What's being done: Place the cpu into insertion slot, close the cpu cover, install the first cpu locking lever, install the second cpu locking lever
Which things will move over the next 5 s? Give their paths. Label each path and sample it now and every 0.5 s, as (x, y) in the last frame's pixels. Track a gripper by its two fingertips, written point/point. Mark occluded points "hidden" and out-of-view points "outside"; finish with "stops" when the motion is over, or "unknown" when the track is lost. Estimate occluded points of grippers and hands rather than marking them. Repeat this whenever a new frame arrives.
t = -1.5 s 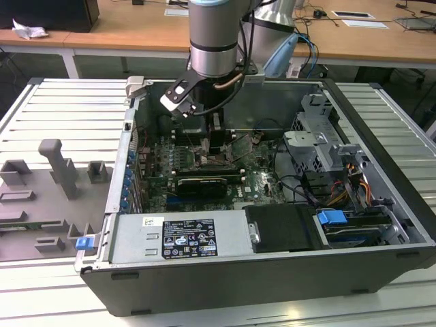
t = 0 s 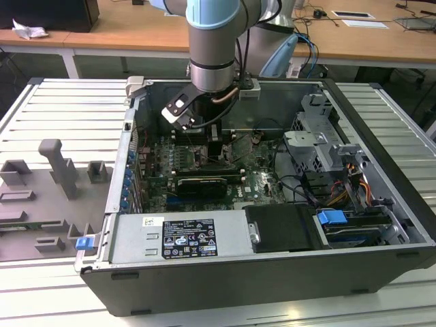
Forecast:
gripper: (213, 164)/(211, 150) (213, 166)/(211, 152) (212, 167)/(211, 153) (212, 167)/(211, 153) (213, 167)/(211, 150) (213, 165)/(211, 148) (212, 158)/(212, 154) (212, 154)/(212, 154) (212, 153)/(212, 153) (218, 151)/(218, 151) (219, 148)/(219, 147)

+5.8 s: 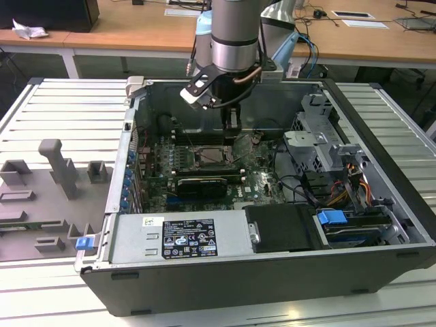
gripper: (228, 147)/(228, 147) (228, 147)/(228, 147) (229, 146)/(229, 145) (229, 143)/(229, 143) (230, 141)/(230, 141) (233, 141)/(233, 141) (238, 141)/(238, 141) (243, 141)/(243, 141) (245, 141)/(245, 141) (248, 141)/(248, 141) (250, 141)/(250, 141)

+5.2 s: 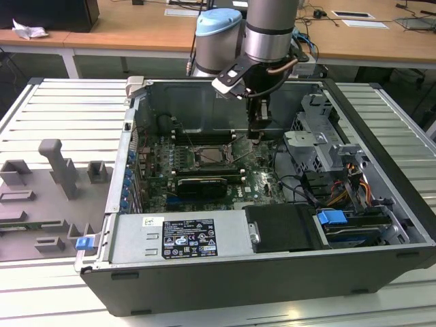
gripper: (252, 141)/(251, 141) (256, 141)/(256, 141) (259, 141)/(259, 141) (260, 142)/(260, 142) (259, 143)/(259, 143) (259, 145)/(259, 145) (260, 144)/(260, 144) (259, 146)/(259, 145) (257, 146)/(257, 146) (251, 146)/(251, 146) (247, 146)/(247, 146)

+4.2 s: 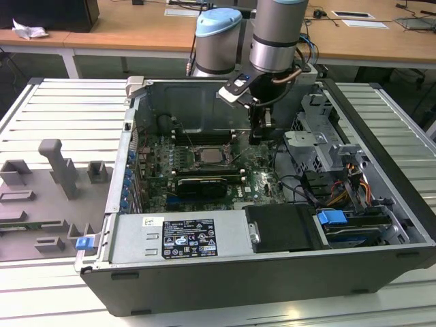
metal CPU cover: (238, 146) (235, 145) (233, 144) (231, 144) (230, 144) (228, 143) (224, 145) (220, 149) (216, 152) (213, 155) (213, 155)
thin metal locking lever: (188, 136) (188, 136) (188, 136) (188, 136) (188, 136) (188, 136) (192, 137) (197, 138) (203, 139) (208, 140) (208, 140)
gripper: (255, 146)/(254, 146) (249, 146)/(249, 146) (246, 146)/(246, 146) (245, 146)/(244, 146) (243, 146)/(243, 146) (240, 146)/(240, 146) (238, 147)/(238, 146) (234, 147)/(234, 146) (232, 147)/(232, 147) (229, 147)/(229, 147) (226, 147)/(226, 147)

